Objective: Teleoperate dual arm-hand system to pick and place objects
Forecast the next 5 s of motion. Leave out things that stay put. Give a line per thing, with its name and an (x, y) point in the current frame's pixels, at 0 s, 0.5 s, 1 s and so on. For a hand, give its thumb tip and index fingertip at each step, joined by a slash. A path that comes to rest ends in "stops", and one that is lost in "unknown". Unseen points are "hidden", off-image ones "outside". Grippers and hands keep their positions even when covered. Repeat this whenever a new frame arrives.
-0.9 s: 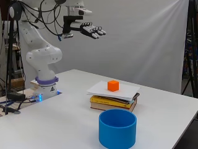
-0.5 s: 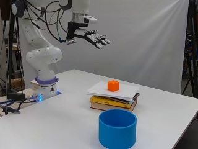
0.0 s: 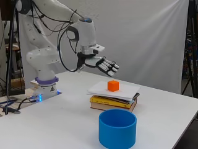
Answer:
orange cube: (113, 86) (113, 87) (113, 87) (113, 79) (118, 71) (121, 86) (120, 90) (118, 91) (118, 105) (117, 119) (117, 128)
five-fingered robot hand: (109, 65)/(118, 68) (116, 84)/(127, 87) (113, 82)/(121, 82) (111, 75)/(119, 74) (116, 67)/(125, 68) (118, 82)/(128, 84) (118, 87)/(127, 91) (117, 89)/(126, 94) (121, 71)/(131, 76) (125, 53)/(135, 57) (127, 42)/(138, 46)

